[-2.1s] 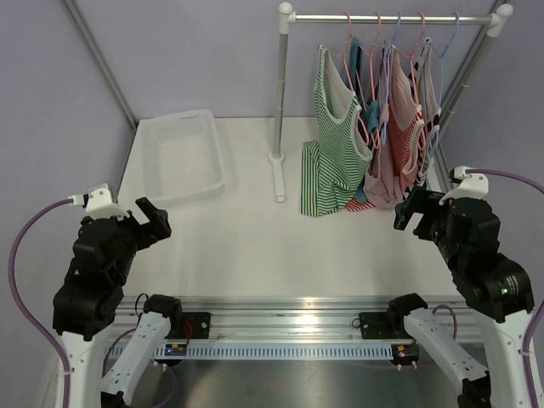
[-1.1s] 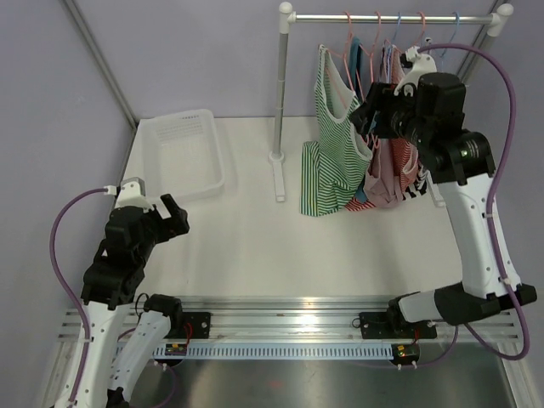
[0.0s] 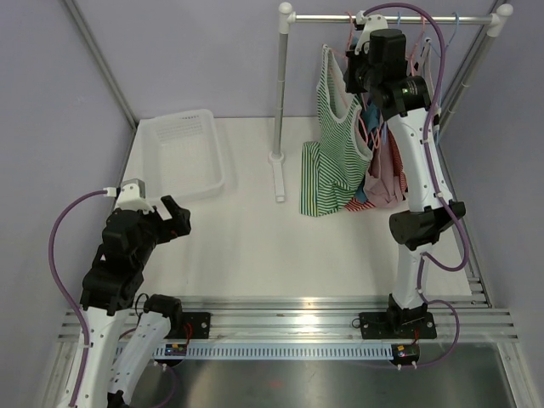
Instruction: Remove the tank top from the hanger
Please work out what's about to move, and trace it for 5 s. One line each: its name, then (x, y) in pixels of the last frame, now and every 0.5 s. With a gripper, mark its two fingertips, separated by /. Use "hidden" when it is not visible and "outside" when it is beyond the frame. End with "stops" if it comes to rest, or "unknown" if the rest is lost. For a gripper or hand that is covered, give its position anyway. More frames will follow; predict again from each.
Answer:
green and white striped tank top: (337, 149) (337, 147) (338, 161) (336, 201) (320, 214) (306, 215) (293, 216) (294, 239) (282, 245) (270, 251) (262, 255)
pink hanger: (348, 76) (352, 78) (354, 106) (355, 158) (347, 166) (334, 172) (321, 178) (306, 122) (325, 102) (343, 82) (351, 69)
robot's left gripper: (157, 218)/(188, 211) (156, 218)/(187, 211) (177, 172)/(208, 168) (242, 130)/(283, 144) (249, 130)/(286, 142) (259, 134)/(259, 134) (218, 138)/(218, 138) (247, 184)/(247, 184) (233, 202)/(235, 202) (198, 196)/(231, 200) (178, 207)/(212, 211)
robot's right gripper: (347, 77)/(347, 77) (353, 63)/(353, 63) (354, 106)/(355, 106) (364, 160)/(364, 160) (352, 164)/(352, 163) (353, 165)/(353, 164) (339, 187)/(339, 187) (329, 146)/(329, 146) (354, 114)/(354, 114) (364, 103)/(364, 104) (350, 66)/(351, 66)

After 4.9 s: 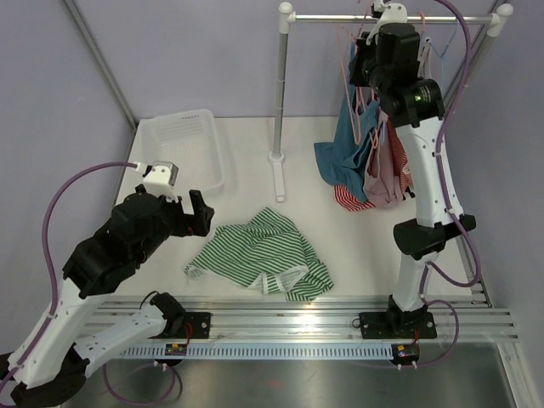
green and white striped tank top: (262, 255) (262, 255) (262, 255) (262, 255) (260, 259) (254, 246) (215, 154) (181, 125) (187, 156) stops
pink hanger: (353, 68) (343, 74) stops
robot's left gripper: (179, 205)/(213, 209) (179, 211)/(213, 215) (225, 218)/(257, 228) (270, 242)/(296, 257) (289, 259)/(290, 260) (267, 230)/(267, 230) (207, 134)/(207, 134) (167, 102)/(167, 102) (153, 124)/(183, 114) (165, 185)/(199, 180) (166, 207)/(199, 204)
robot's right gripper: (353, 65)/(353, 65) (340, 70)/(343, 70) (339, 69)/(375, 67) (363, 179)/(390, 164) (361, 205)/(382, 182) (363, 208)/(384, 184) (370, 189)/(398, 178) (363, 183)/(392, 177) (356, 166)/(386, 166) (366, 107)/(393, 110) (373, 73)/(389, 74)

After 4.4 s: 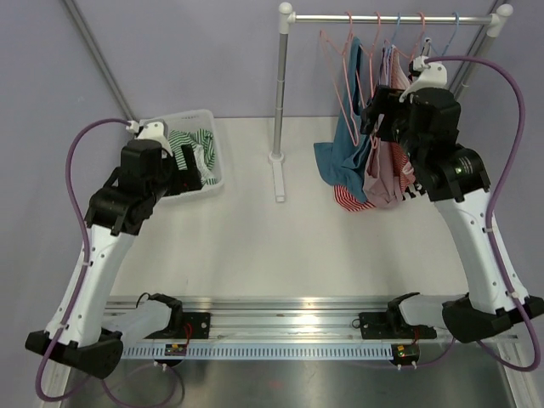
blue tank top: (348, 136) (348, 136) (348, 136) (347, 136) (347, 135) (350, 128) (358, 170) (352, 220) (328, 229) (313, 224) (301, 225)
pink hanger: (367, 80) (367, 80) (367, 80) (365, 80) (365, 78) (375, 72) (384, 140) (360, 204) (325, 211) (313, 200) (309, 208)
robot's left gripper: (165, 178)/(199, 173) (165, 207)/(198, 204) (170, 208)/(202, 206) (171, 208)/(204, 206) (171, 208)/(204, 206) (171, 208)/(204, 206) (171, 206)/(204, 204) (216, 193)/(245, 196) (247, 183)/(278, 197) (248, 176)/(266, 182) (236, 174)/(236, 174)
robot's right gripper: (364, 113)/(394, 116) (373, 75)/(390, 76) (370, 78)/(375, 78) (363, 85)/(367, 85) (365, 86)/(365, 86) (374, 77)/(374, 77) (385, 144)/(385, 144) (369, 223)/(369, 223) (325, 218)/(325, 218) (315, 208)/(315, 208) (321, 217)/(321, 217)

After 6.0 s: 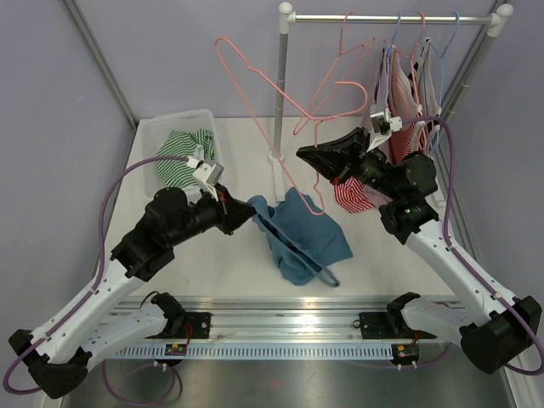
pink hanger: (337, 74) (336, 75) (337, 76) (338, 76) (330, 78) (325, 79) (323, 78) stops
blue tank top: (303, 238) (295, 240) (291, 241) (289, 241) (289, 241) (289, 241) (289, 241) (289, 241) (294, 241) (279, 241) (240, 203)
pink hanger: (289, 121) (349, 126) (375, 110) (368, 83) (346, 77) (338, 79) (337, 79) (334, 78) (331, 77) stops
robot's left gripper: (256, 207)/(256, 207) (228, 207)/(228, 207) (201, 204)/(233, 209) (193, 214)/(225, 221) (194, 213)/(226, 220) (195, 213)/(227, 220) (228, 215)/(258, 221) (268, 231)/(295, 242) (291, 249)/(292, 249) (272, 233)/(272, 233) (216, 163)/(216, 163)
robot's right gripper: (300, 150)/(300, 150) (351, 144)/(351, 144) (371, 125)/(371, 125) (365, 73)/(365, 73) (342, 85)/(342, 85) (331, 91)/(338, 90) (342, 94)/(377, 91) (346, 187)/(369, 167) (349, 221)/(365, 192) (353, 216)/(373, 189) (354, 211)/(376, 186)

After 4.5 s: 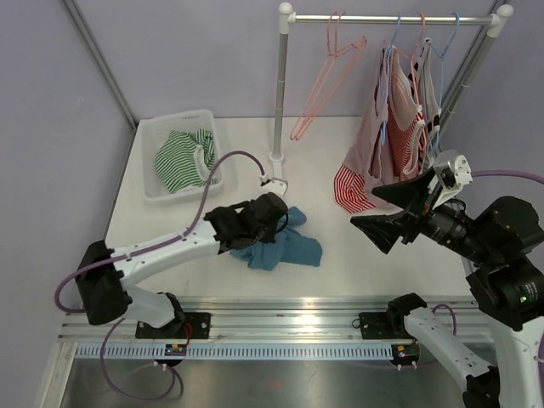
blue tank top: (277, 241) (237, 201) (205, 171) (186, 160) stops
mauve tank top: (377, 146) (377, 146) (377, 146) (377, 146) (377, 146) (377, 146) (377, 146) (375, 140) (373, 131) (368, 145) (355, 166)
light blue hanger: (388, 78) (388, 78) (388, 78) (388, 78) (388, 78) (388, 78) (388, 78) (387, 76) (385, 74) (382, 101) (372, 125)
robot's left gripper: (270, 228)/(271, 228) (209, 159)/(210, 159) (160, 103)/(161, 103) (143, 105)/(174, 94) (161, 152)/(195, 145) (174, 211)/(206, 209) (176, 211)/(208, 211) (177, 211)/(208, 210) (176, 211)/(208, 210) (178, 186)/(210, 185) (215, 115)/(250, 127)
robot's right gripper: (353, 215)/(373, 188) (355, 211)/(376, 186) (360, 205)/(384, 185) (374, 192)/(405, 182) (377, 133)/(410, 137) (381, 91)/(401, 92) (380, 85)/(389, 85) (381, 85)/(381, 85) (383, 73)/(384, 73) (388, 107)/(389, 107) (374, 135)/(375, 134)

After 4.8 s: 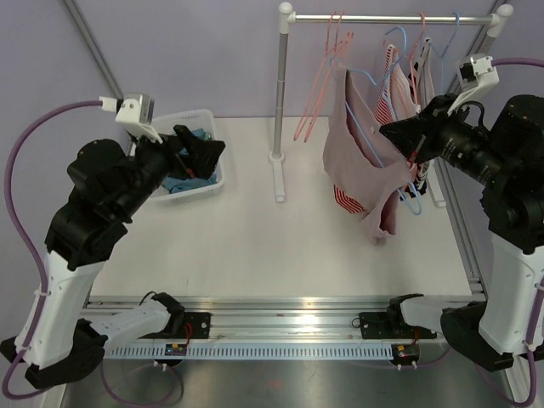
mauve tank top: (365, 160) (340, 176) (315, 193) (300, 198) (299, 210) (302, 234) (274, 241) (254, 242) (252, 247) stops
light blue hanger: (378, 121) (362, 132) (345, 143) (331, 150) (331, 125) (376, 85) (409, 102) (400, 98) (372, 67) (351, 77) (345, 77)
robot's left gripper: (190, 139)/(223, 142) (249, 111)/(287, 128) (265, 118)/(268, 119) (205, 118)/(205, 118) (254, 156)/(254, 156) (260, 198)/(261, 198) (226, 200)/(226, 200) (206, 195)/(238, 201) (188, 204)/(221, 212) (196, 212)/(229, 219) (233, 228)/(263, 237)
robot's right gripper: (384, 127)/(384, 127) (357, 144)/(357, 143) (355, 152)/(355, 152) (345, 176)/(345, 176) (341, 144)/(341, 144) (383, 116)/(383, 116) (406, 115)/(406, 115) (390, 108)/(391, 108) (369, 74)/(370, 74) (345, 86)/(345, 86) (334, 105)/(364, 106)

